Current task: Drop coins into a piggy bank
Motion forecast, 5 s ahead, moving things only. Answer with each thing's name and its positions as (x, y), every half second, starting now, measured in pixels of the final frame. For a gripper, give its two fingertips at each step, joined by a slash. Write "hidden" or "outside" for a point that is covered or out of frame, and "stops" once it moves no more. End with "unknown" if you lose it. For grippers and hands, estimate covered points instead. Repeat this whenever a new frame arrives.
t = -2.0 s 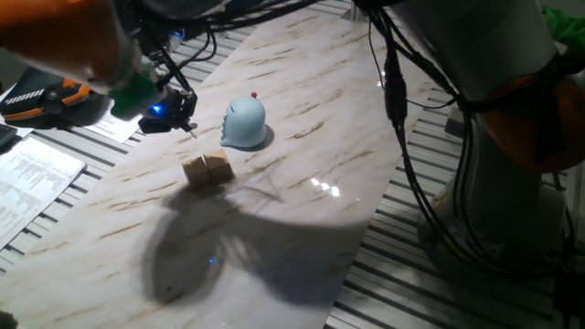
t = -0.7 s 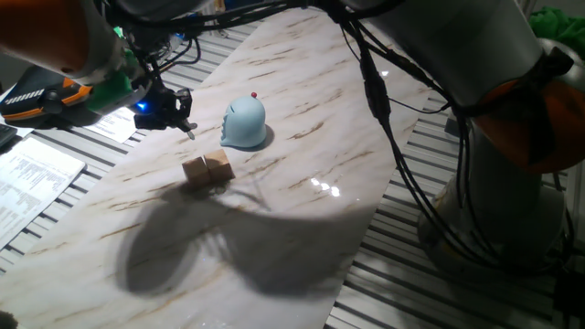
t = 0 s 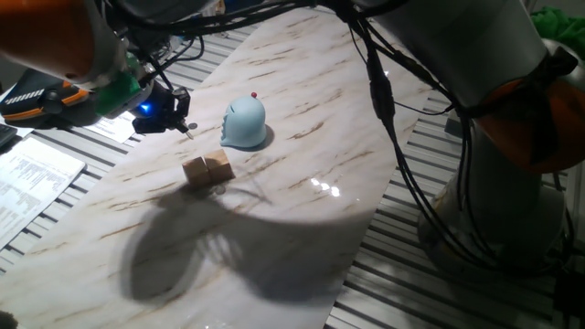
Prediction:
silver coin: (190, 136) (189, 136) (190, 136) (191, 132) (191, 119) (205, 105) (218, 97) (222, 98) (224, 101) stops
gripper: (181, 126)/(181, 126) (180, 127)/(181, 127) (180, 127)/(181, 126) (180, 126)/(181, 125) (182, 112)/(182, 112) (196, 98)/(197, 98) (212, 88)/(212, 88) (212, 90)/(213, 90) (215, 93)/(216, 93) stops

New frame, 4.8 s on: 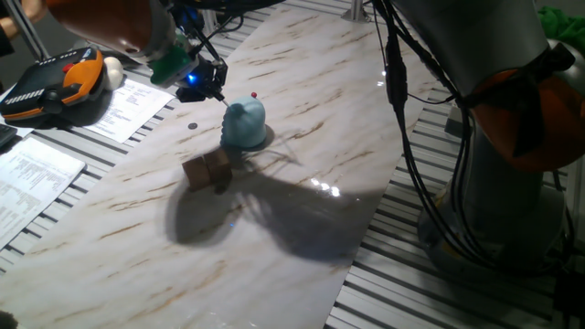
gripper: (217, 95)/(217, 95) (218, 96)/(218, 95) (219, 96)/(219, 96) (220, 98)/(221, 98) (221, 99)/(221, 98) (222, 100)/(222, 100) (223, 101)/(224, 101) (220, 104)/(227, 100) (217, 100)/(224, 96) (210, 93)/(210, 93) (200, 92)/(200, 92)

